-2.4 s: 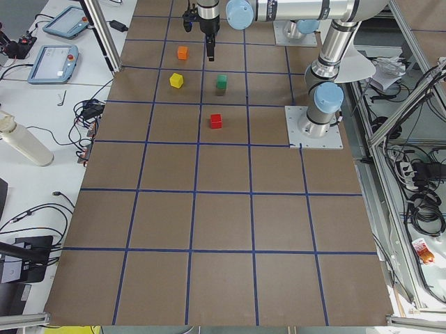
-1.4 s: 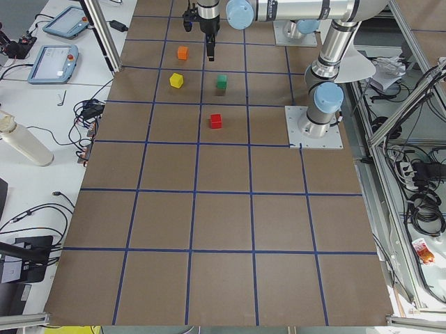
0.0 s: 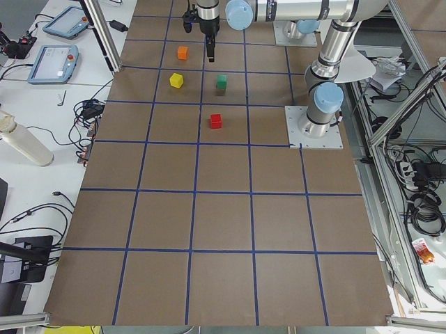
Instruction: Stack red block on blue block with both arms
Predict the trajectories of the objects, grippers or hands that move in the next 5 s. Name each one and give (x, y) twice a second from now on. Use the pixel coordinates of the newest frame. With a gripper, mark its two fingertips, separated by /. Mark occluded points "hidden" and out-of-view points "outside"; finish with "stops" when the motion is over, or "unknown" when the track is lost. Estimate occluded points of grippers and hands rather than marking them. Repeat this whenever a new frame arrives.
red block: (216, 121) (216, 121) (216, 121) (216, 121) (216, 121) (216, 121) (216, 121) (216, 121) (216, 122) (217, 122) (211, 111)
robot's left gripper: (212, 62)/(212, 48) (212, 65)/(212, 51) (213, 67)/(213, 54) (215, 70)/(216, 57) (217, 84)/(216, 71) (218, 106)/(215, 92) (217, 117)/(215, 103) (216, 122)/(215, 109) (217, 126)/(216, 113) (218, 128)/(217, 116) (216, 129)/(216, 121)

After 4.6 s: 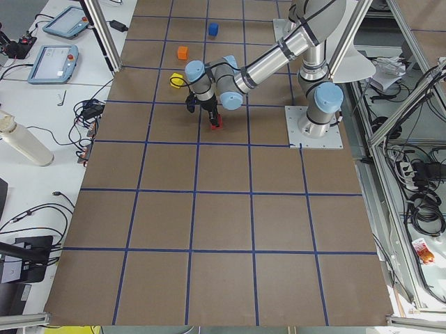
red block: (217, 122) (209, 108) (202, 94) (200, 77) (201, 70) (204, 67) stops
robot's left gripper: (218, 128)/(217, 117) (215, 127)/(215, 120) (204, 103)/(205, 96) (202, 81)/(202, 73) (203, 73)/(204, 66) (205, 70)/(205, 63) (209, 70)/(209, 63) (210, 71)/(211, 64) (205, 68)/(206, 56) (195, 67)/(195, 55) (193, 68)/(194, 57)

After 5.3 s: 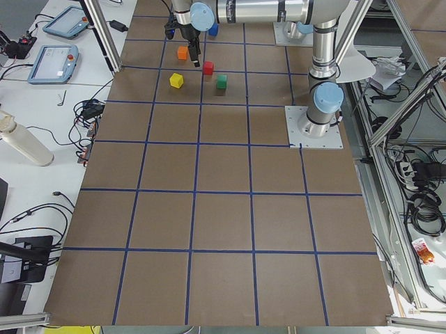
red block: (208, 68) (208, 68) (208, 68) (208, 68) (208, 68) (208, 68) (208, 68) (208, 68) (207, 64) (207, 56) (206, 49)
robot's left gripper: (198, 67)/(199, 56) (206, 65)/(208, 53) (207, 65)/(209, 52) (209, 67)/(210, 54) stops
robot's right gripper: (220, 2)/outside (218, 12)/(220, 2) (214, 23)/(216, 12) (210, 37)/(213, 26) (205, 51)/(210, 41) (203, 62)/(208, 53) (204, 66)/(210, 57) (205, 70)/(211, 61) (206, 71)/(212, 63) (207, 69)/(210, 64) (206, 54)/(209, 49)

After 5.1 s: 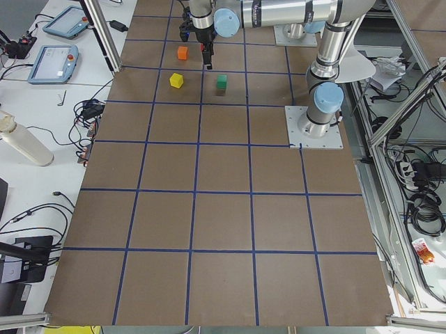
robot's right gripper: (206, 49)/(209, 43) (206, 28)/(208, 22) (205, 17)/(207, 11) (208, 16)/(210, 11) (209, 16)/(211, 11) (210, 21)/(212, 16) stops

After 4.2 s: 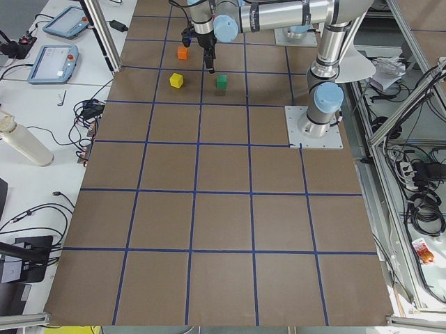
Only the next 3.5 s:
robot's left gripper: (213, 74)/(214, 61) (213, 74)/(214, 61) (213, 74)/(214, 61) (213, 73)/(214, 60) (210, 70)/(211, 57) (219, 64)/(219, 51) (224, 59)/(224, 46) (219, 59)/(219, 46)
robot's right gripper: (211, 22)/(213, 17) (212, 23)/(214, 18) (211, 23)/(214, 17) (208, 13)/(212, 4) (208, 1)/outside (212, 4)/outside (217, 2)/outside (222, 0)/outside

